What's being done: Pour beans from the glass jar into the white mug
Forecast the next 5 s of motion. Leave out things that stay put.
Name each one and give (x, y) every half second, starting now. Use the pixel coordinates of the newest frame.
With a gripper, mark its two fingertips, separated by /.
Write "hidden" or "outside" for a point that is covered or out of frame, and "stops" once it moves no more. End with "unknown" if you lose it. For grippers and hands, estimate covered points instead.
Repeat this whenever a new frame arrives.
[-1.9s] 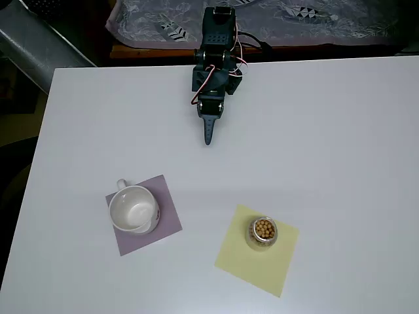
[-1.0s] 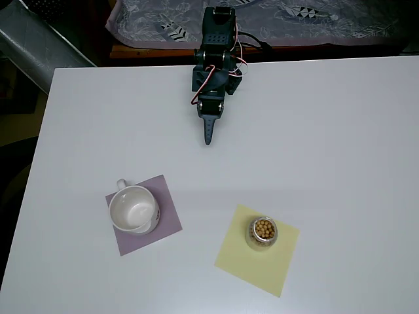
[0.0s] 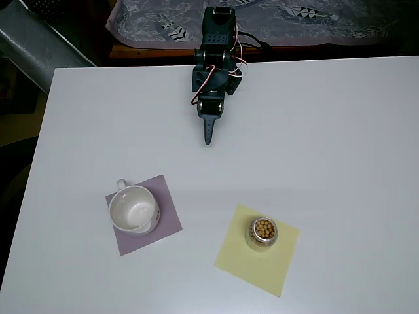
glass jar of beans: (262, 233) (262, 233) (262, 233) (262, 233) (262, 233) (262, 233) (261, 234) (247, 227) (225, 213) (205, 201) (198, 200)
gripper: (207, 146)/(207, 146) (206, 148)/(206, 151) (187, 136)/(211, 149) (200, 178)/(253, 183) (218, 202)/(272, 201) (233, 236)/(285, 231) (246, 246)/(293, 239) (252, 249)/(279, 245) (229, 236)/(257, 233) (198, 213)/(221, 213) (191, 214)/(203, 218)

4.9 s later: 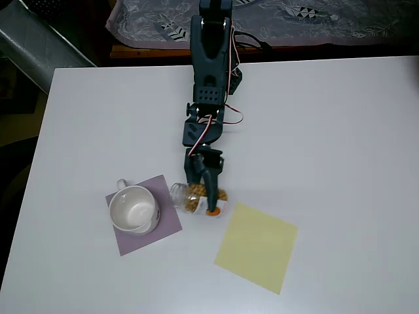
glass jar of beans: (200, 200) (190, 204) (180, 209) (171, 211) (162, 211) (171, 208) (179, 205) (196, 200) (238, 207) (259, 234) (259, 238)
gripper: (195, 211)/(209, 214) (177, 220)/(188, 228) (172, 221)/(183, 228) (169, 224)/(165, 228) (165, 222)/(151, 224) (165, 221)/(149, 223) (164, 217)/(159, 223) (190, 211)/(213, 215) (225, 218)/(252, 216) (248, 252)/(274, 248) (239, 237)/(287, 231)

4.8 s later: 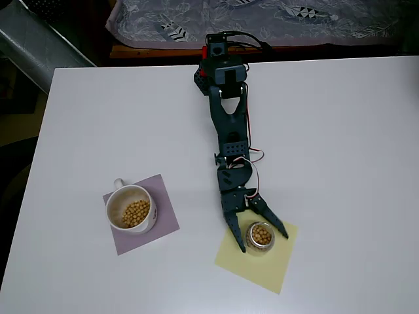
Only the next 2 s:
gripper: (247, 250)/(285, 245) (220, 191)/(265, 182) (195, 150)/(204, 148) (205, 147)/(205, 147) (207, 146)/(207, 146)

